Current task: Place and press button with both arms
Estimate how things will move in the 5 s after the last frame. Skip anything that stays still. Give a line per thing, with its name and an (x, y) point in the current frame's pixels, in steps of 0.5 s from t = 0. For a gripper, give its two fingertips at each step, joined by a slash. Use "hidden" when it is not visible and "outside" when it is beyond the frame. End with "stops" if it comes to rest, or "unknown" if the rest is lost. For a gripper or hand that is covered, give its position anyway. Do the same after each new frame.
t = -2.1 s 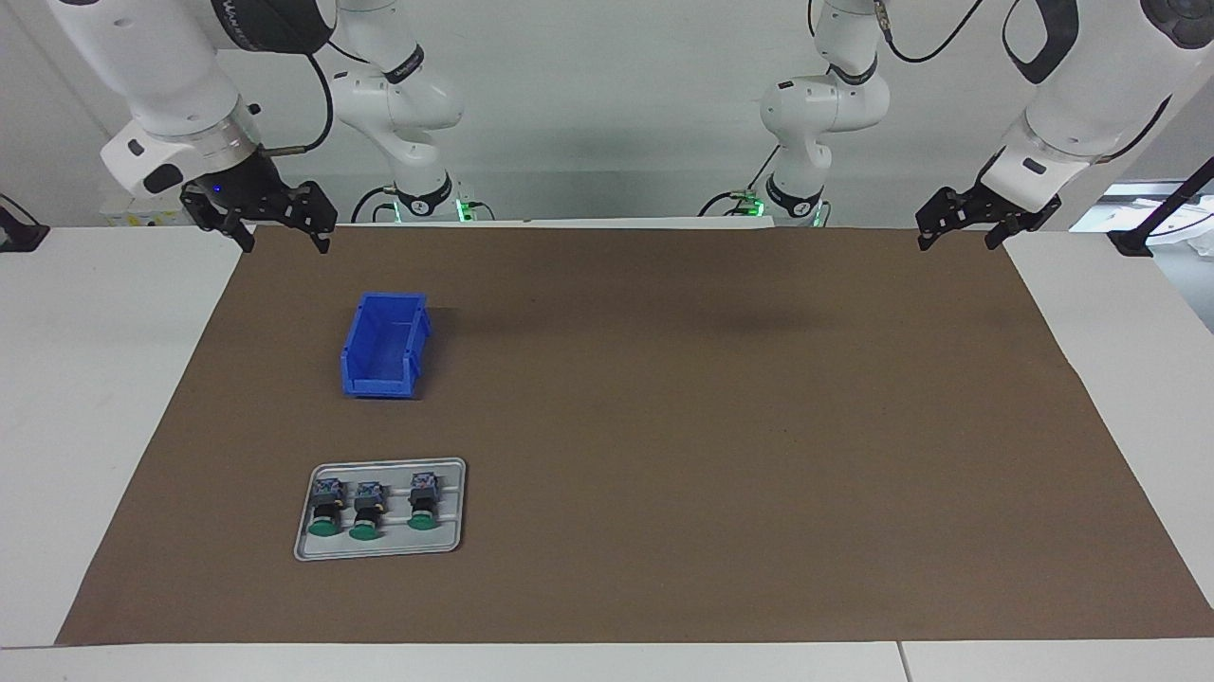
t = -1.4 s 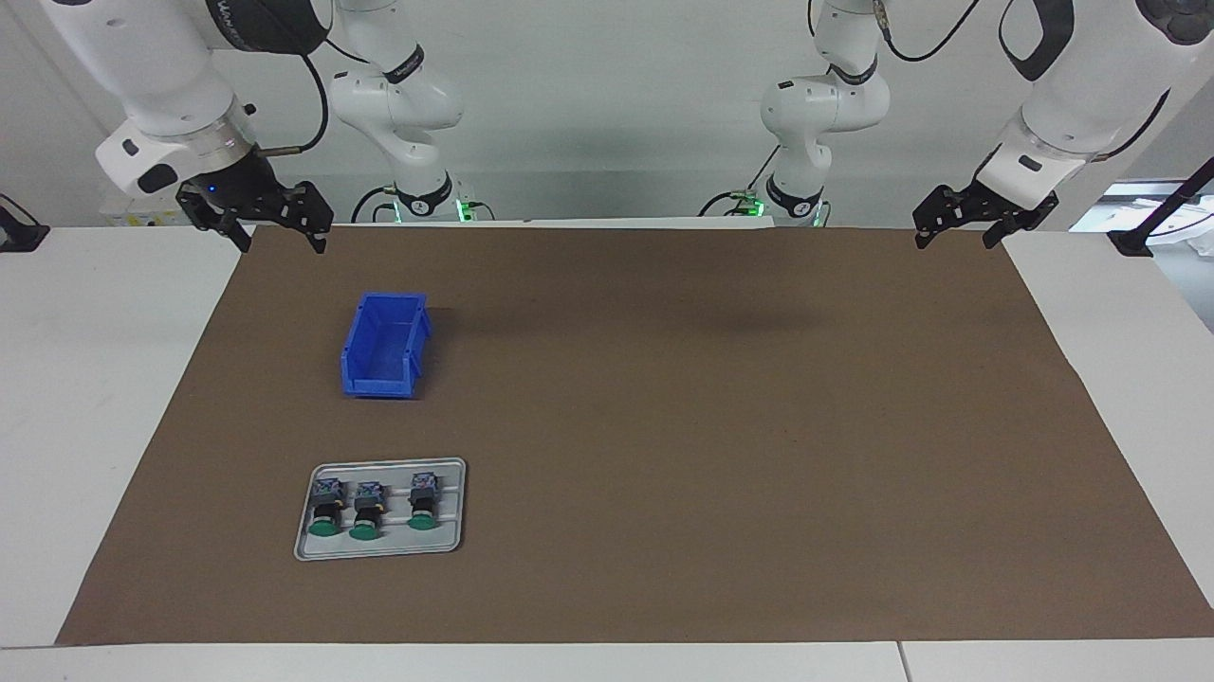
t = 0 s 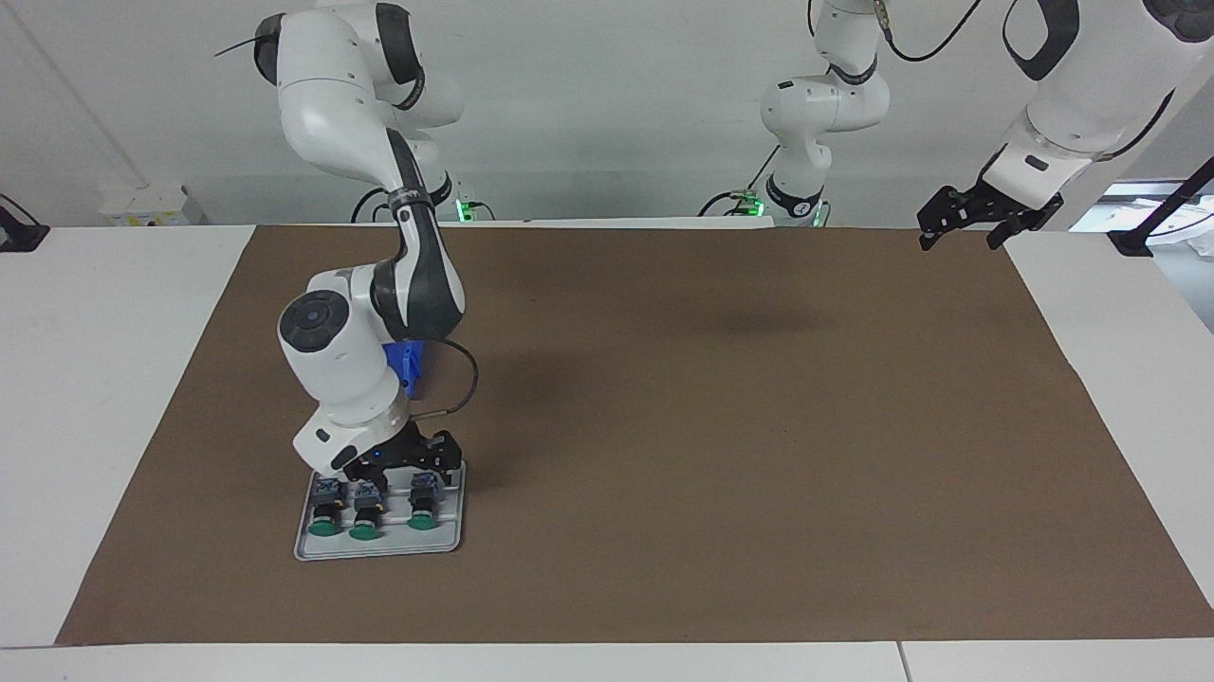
green push button: (423, 500) (423, 500) (423, 500) (473, 444) (560, 386) (634, 362) (663, 367) (665, 370) stops
robot's right gripper: (386, 487)/(445, 480) (393, 495)/(448, 488) (404, 497)/(436, 492) (432, 448)/(458, 448) (558, 370)/(581, 378) (639, 346)/(653, 363) (674, 360)/(680, 378) (671, 366)/(675, 385) (666, 355)/(674, 394) (557, 343)/(592, 383) (381, 321)/(435, 346)

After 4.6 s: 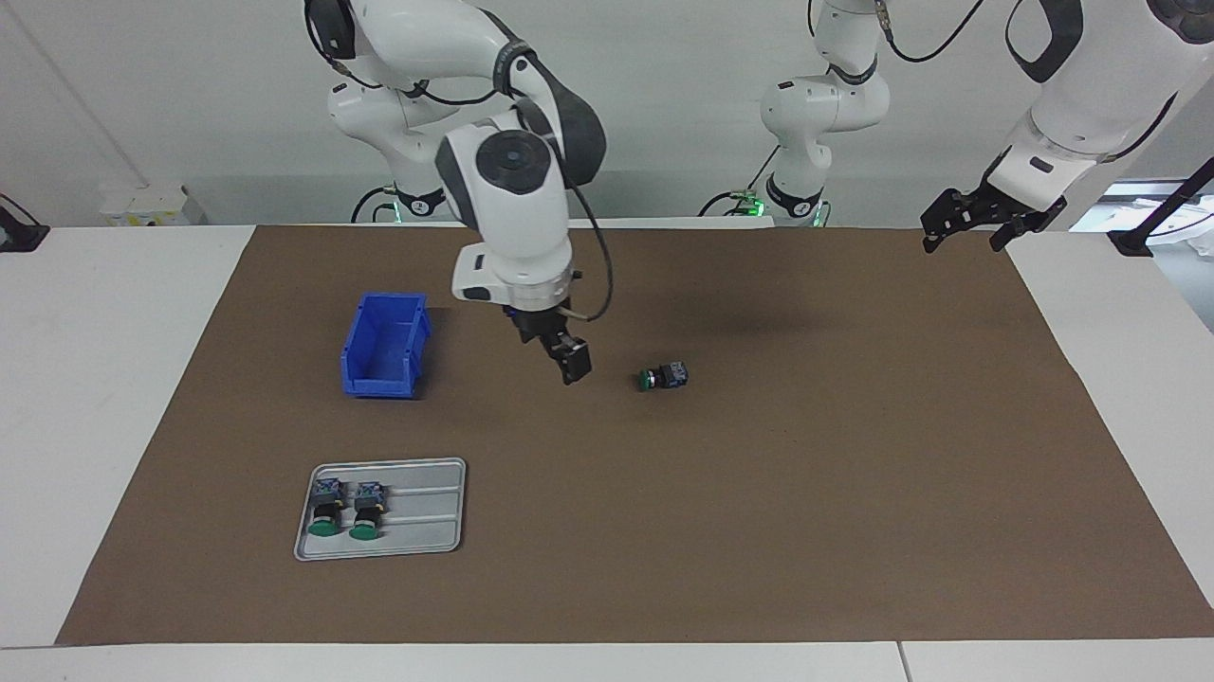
robot's left gripper: (932, 246)/(994, 244) (932, 247)/(993, 243) (930, 248)/(990, 243) (884, 268)/(932, 244) (819, 294)/(845, 253) (763, 346)/(763, 298) (708, 368)/(698, 323) (671, 387)/(658, 343) (665, 394)/(652, 351) (660, 399)/(647, 357) (658, 397)/(647, 362)
robot's right gripper: (529, 342)/(568, 380) (364, 313)/(420, 337) (259, 264)/(329, 271) (246, 271)/(315, 273) stops

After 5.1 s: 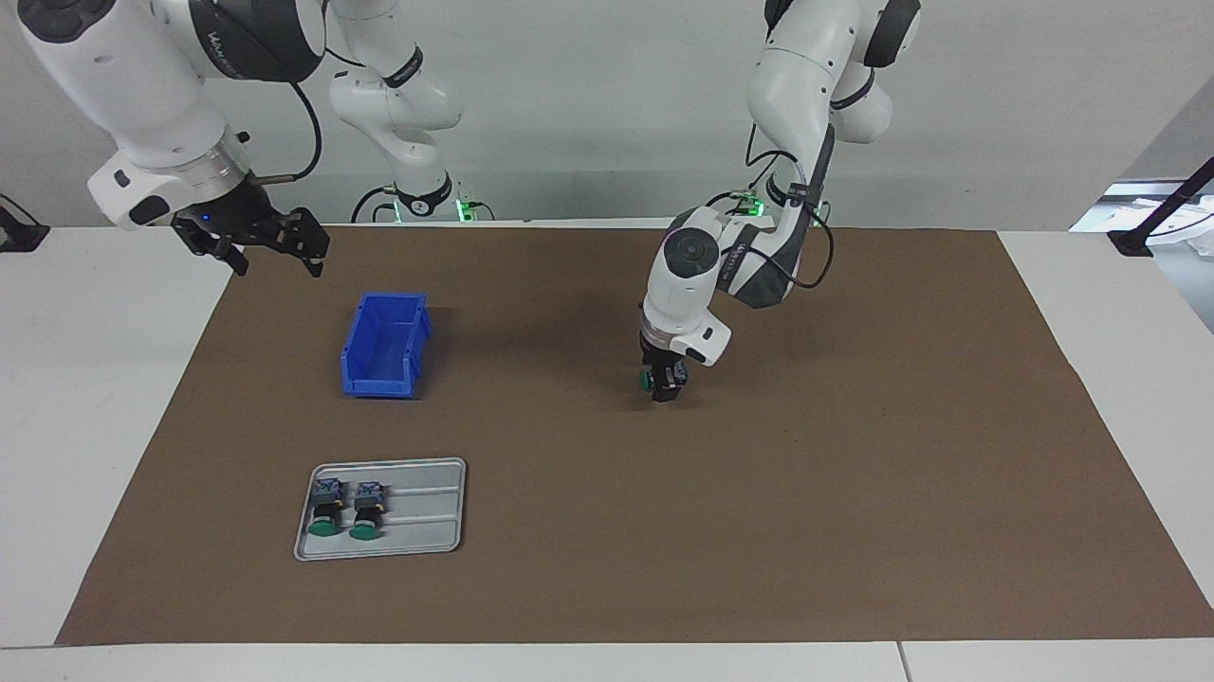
green push button: (662, 377) (662, 377) (666, 377) (677, 377) (695, 379) (705, 383) (686, 381) (657, 376) (645, 371) (640, 366) (636, 366)
robot's left gripper: (657, 398)/(647, 364) (654, 395)/(646, 370) (650, 390)/(646, 375) (662, 393)/(657, 377) (687, 394)/(683, 378) (695, 398)/(691, 381) (670, 395)/(666, 378) (647, 390)/(642, 374) stops

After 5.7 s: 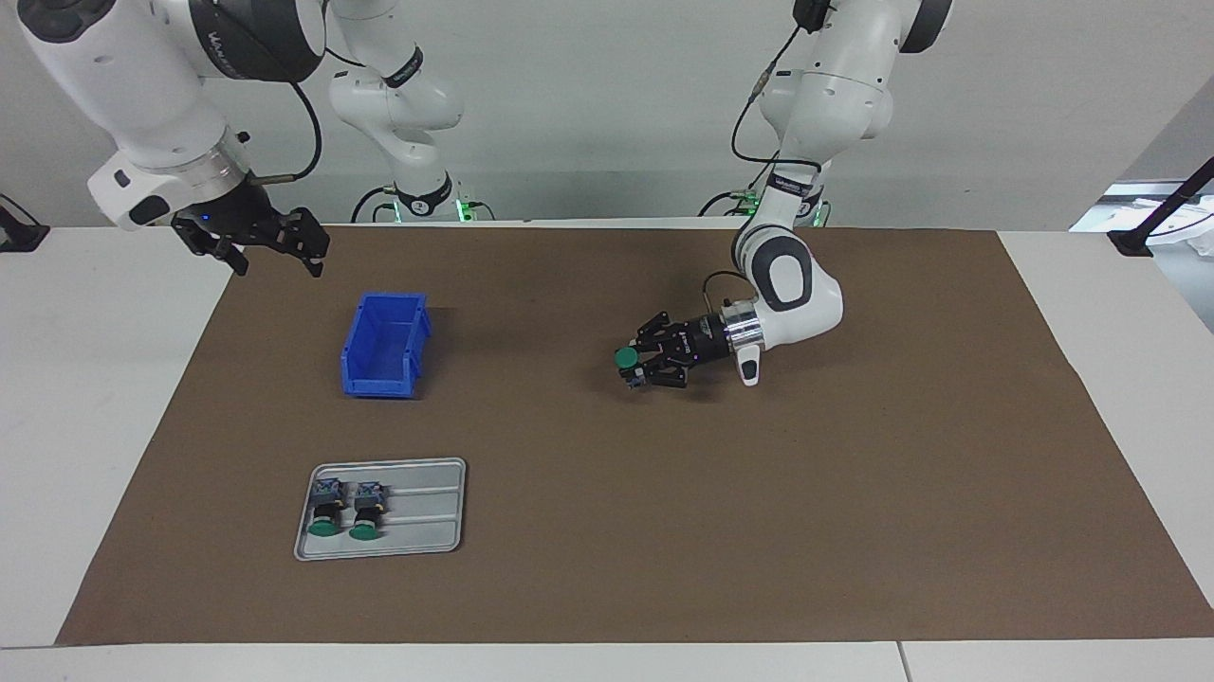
robot's left gripper: (622, 375)/(618, 359) (620, 376)/(616, 361) (620, 379)/(616, 364) (621, 380)/(617, 364) (620, 378)/(615, 363) (619, 378)/(615, 363) (621, 381)/(615, 362) (632, 391)/(619, 349) (626, 387)/(614, 345) (627, 380)/(612, 339) (637, 367)/(623, 329)

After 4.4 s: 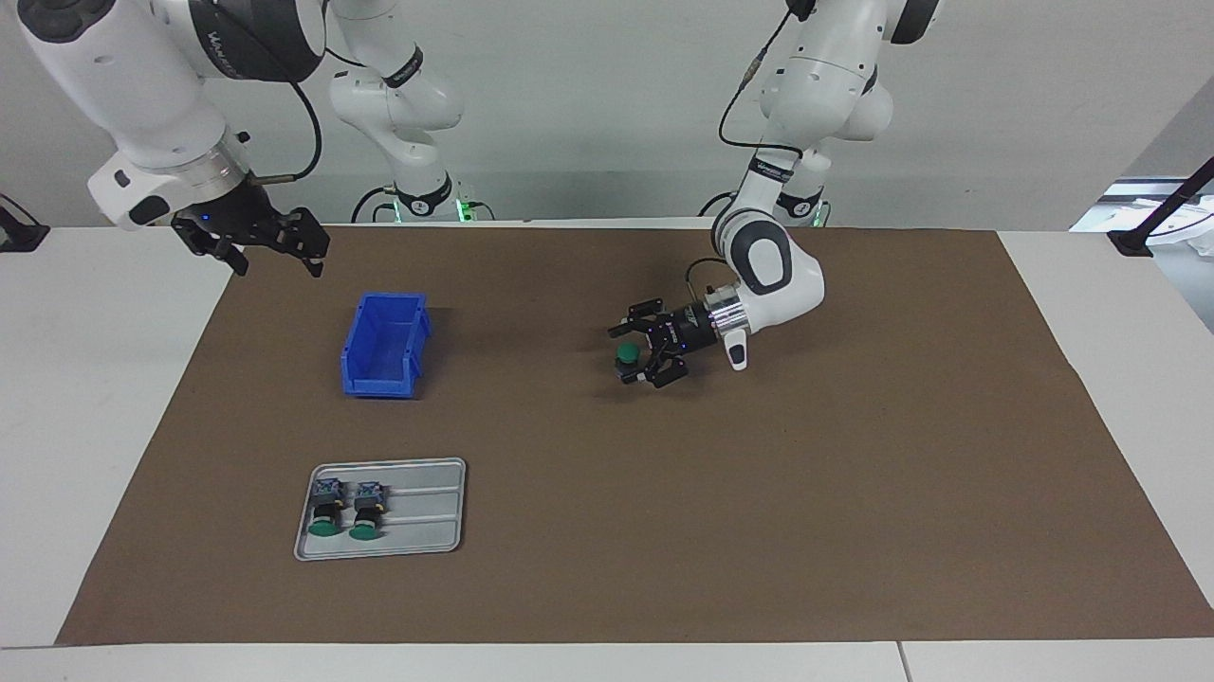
robot's left gripper: (623, 381)/(610, 338) (633, 368)/(616, 330) (652, 363)/(637, 325) (656, 346)/(653, 312) (694, 334)/(700, 298) (710, 328)/(733, 297) (710, 320)/(752, 302) (696, 313)/(723, 306) (659, 331)/(667, 328) (640, 348)/(641, 348) (627, 350)/(627, 350)

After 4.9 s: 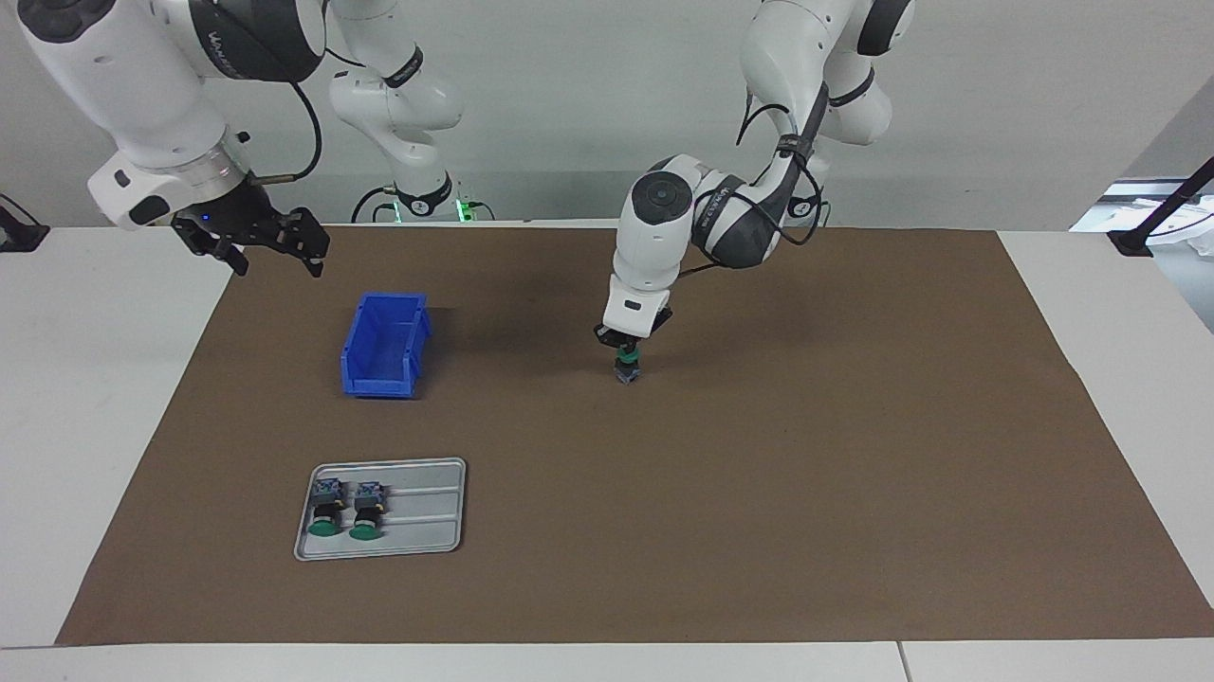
robot's left gripper: (627, 349)/(627, 349) (629, 354)/(629, 353) (629, 355)/(629, 355) (628, 357)/(630, 356) (645, 356)/(677, 343) (736, 346)/(785, 329) (858, 322)/(909, 310) (909, 271)/(965, 261) (934, 261)/(992, 253) stops

